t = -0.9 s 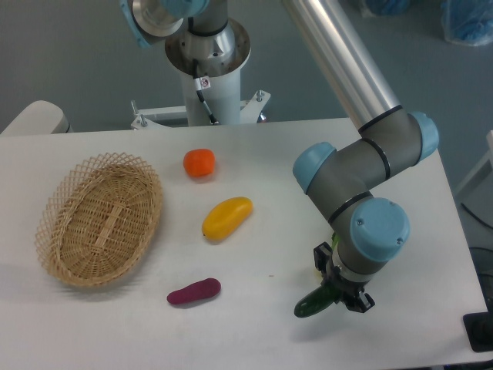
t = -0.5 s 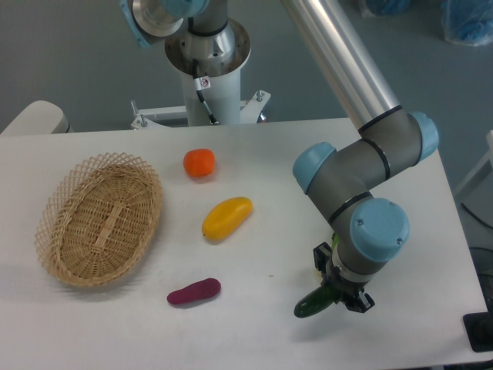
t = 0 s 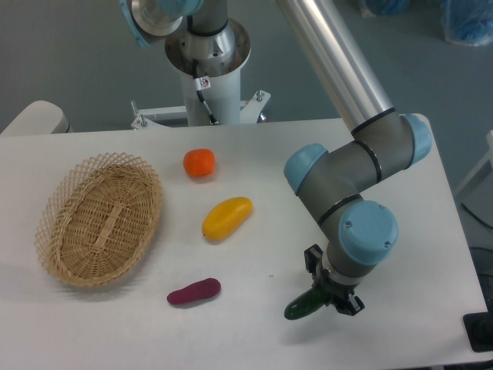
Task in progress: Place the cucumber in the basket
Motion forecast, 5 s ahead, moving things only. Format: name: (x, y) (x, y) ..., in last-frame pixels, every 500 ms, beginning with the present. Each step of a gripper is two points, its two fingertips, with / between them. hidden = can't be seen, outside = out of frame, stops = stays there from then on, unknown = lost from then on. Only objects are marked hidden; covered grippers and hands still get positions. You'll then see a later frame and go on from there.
dark green cucumber: (326, 292) (277, 281) (203, 248) (133, 230) (105, 222) (109, 228) (112, 230) stops
gripper: (329, 299)/(323, 291) (284, 289)/(279, 281) (202, 248)/(197, 240) (131, 235)/(127, 227) (110, 229)/(104, 219) (114, 235)/(96, 202) (128, 246)/(107, 212) (189, 266)/(162, 231) (277, 280)/(248, 244) (349, 293)/(320, 257) (361, 309)/(331, 271)

